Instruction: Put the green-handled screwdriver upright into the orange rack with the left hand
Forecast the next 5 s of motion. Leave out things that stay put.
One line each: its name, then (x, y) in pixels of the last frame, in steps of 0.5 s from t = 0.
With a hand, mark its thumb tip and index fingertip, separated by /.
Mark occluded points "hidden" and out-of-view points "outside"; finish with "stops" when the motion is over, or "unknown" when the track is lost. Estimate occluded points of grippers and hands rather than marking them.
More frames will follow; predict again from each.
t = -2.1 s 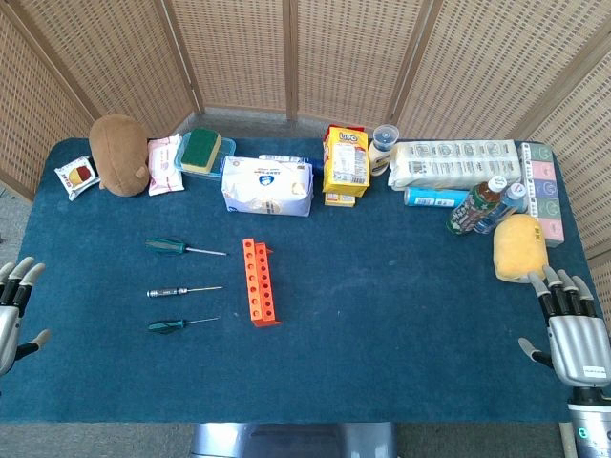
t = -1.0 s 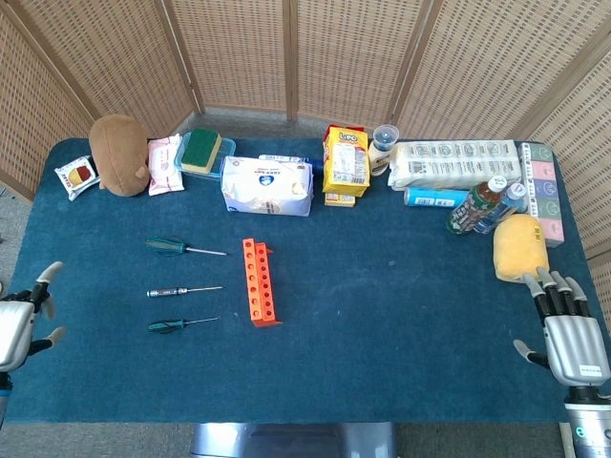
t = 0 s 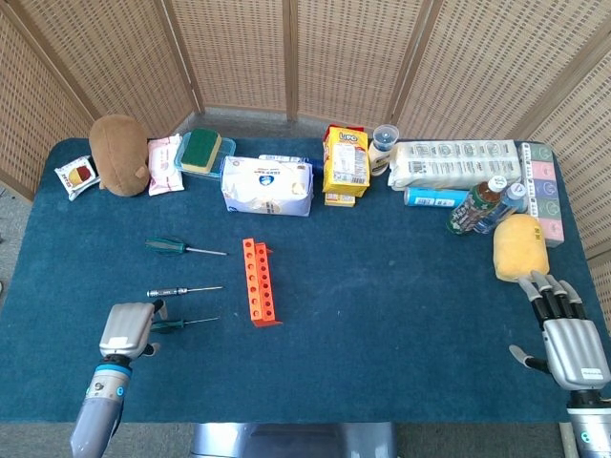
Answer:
small green-handled screwdriver: (180, 324) (180, 324) (180, 324) (180, 324) (180, 324) (177, 320) (169, 296) (166, 272) (183, 276) (218, 287) (232, 290)
left hand: (158, 346)/(164, 316) (159, 342)/(164, 314) (160, 339)/(166, 313) (161, 336)/(168, 314) (163, 333)/(170, 317) (159, 326)/(167, 311) (150, 301)/(162, 285) (157, 275)/(175, 264) (181, 275)/(196, 264) (215, 286)/(226, 276) (229, 291)/(240, 282)

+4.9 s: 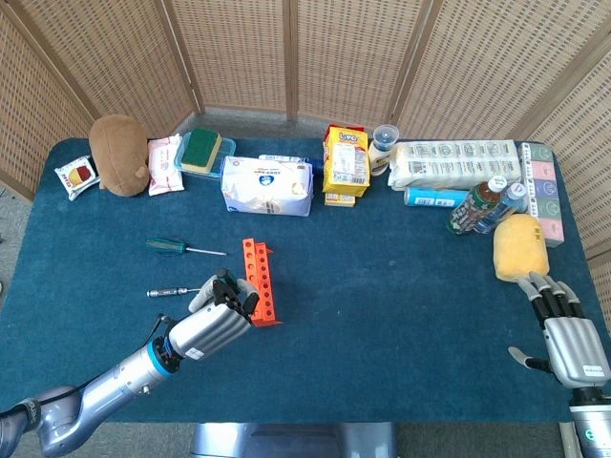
small green-handled screwdriver: (230, 289) (236, 291) (237, 292) (240, 294) (244, 296) (246, 299) (247, 304) (251, 309) (254, 313) stops
left hand: (227, 290)/(239, 281) (233, 292)/(245, 284) (234, 294)/(246, 285) (237, 296)/(248, 288) (241, 298)/(251, 290) (243, 301)/(253, 293) (244, 306)/(254, 298) (248, 311)/(260, 301) (252, 315)/(271, 299) (249, 310)/(273, 286) (193, 278)/(213, 253)

